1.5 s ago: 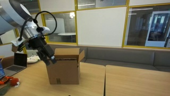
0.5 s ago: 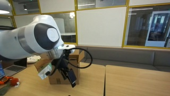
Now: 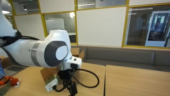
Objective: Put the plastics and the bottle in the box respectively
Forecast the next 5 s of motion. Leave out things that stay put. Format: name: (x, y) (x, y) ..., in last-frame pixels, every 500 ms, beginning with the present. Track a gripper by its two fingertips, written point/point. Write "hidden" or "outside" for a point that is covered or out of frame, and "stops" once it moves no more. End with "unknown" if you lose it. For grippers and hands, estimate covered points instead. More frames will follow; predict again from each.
gripper: outside/(66, 88) outside/(64, 92) outside/(63, 94) outside outside outside outside outside outside stops

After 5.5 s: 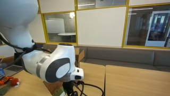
white spray bottle with yellow label: hidden hidden hidden hidden hidden (73, 88) (78, 69) (79, 55) (74, 49) (68, 50) (66, 51)
gripper: outside/(64, 95) outside outside outside (72, 95)/(67, 92) (71, 76)/(67, 74) (74, 58)/(71, 58) (75, 45)/(72, 46) (69, 41)/(67, 42) (63, 43)/(61, 44) (63, 47)/(61, 48)

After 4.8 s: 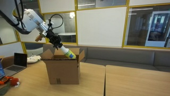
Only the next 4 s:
gripper: (62, 45)/(60, 46) (66, 47)/(62, 49) (68, 46)/(63, 49) (69, 38)/(65, 43) (64, 29)/(61, 38) (48, 42)/(48, 49) (36, 82)/(39, 72) outside/(37, 75) outside/(37, 75)

